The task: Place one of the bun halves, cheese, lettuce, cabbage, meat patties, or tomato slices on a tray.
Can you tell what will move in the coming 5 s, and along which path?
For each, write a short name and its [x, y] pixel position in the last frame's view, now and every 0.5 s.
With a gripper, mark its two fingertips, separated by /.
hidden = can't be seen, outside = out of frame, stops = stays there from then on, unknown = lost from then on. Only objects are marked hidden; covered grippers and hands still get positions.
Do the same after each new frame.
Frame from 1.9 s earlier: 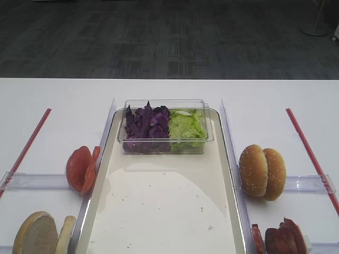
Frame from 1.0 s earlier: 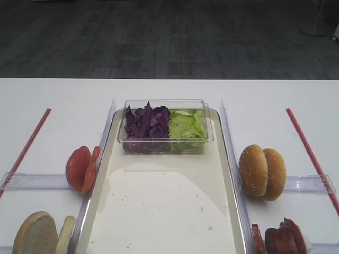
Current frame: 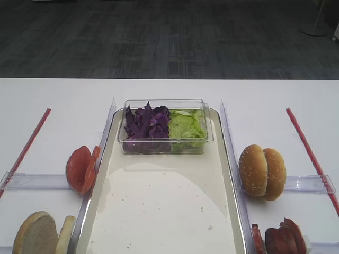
black gripper: outside outside outside outside outside outside [33, 222]/[0, 214] [54, 228]/[16, 221] [79, 241]/[39, 234] [80, 243]/[42, 238] [77, 246]/[46, 241]

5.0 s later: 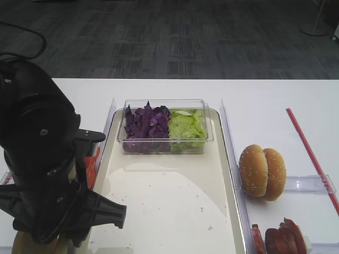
pale plain bun half: [64, 241] [61, 245] [60, 243] [70, 223] [92, 211] [115, 197] [141, 189] [160, 180] [166, 181] [169, 190] [172, 199]
black gripper: [77, 246]/[46, 241] [68, 244]/[57, 242] [65, 237]/[57, 235] [75, 213]/[68, 210] [94, 200]/[87, 197] [114, 187]/[108, 184] [136, 179]/[130, 178] [152, 171]/[146, 174] [158, 172]/[153, 177] [161, 182]/[156, 186] [164, 191]/[158, 195]

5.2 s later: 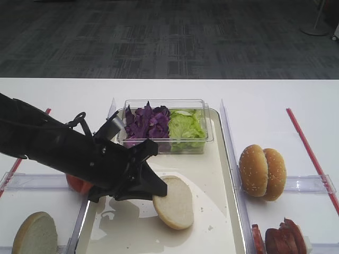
pale plain bun half: [173, 203] [169, 207] [167, 210] [165, 212] stops
black gripper: [165, 194]/[159, 199] [169, 195]/[155, 205] [175, 196]/[149, 211] [172, 201]/[144, 215] [161, 202]/[129, 212] [143, 201]/[107, 206] [112, 201]/[73, 199] [81, 201]/[40, 192] [60, 196]/[19, 184] [37, 178]/[3, 167] [0, 150]/[0, 140]

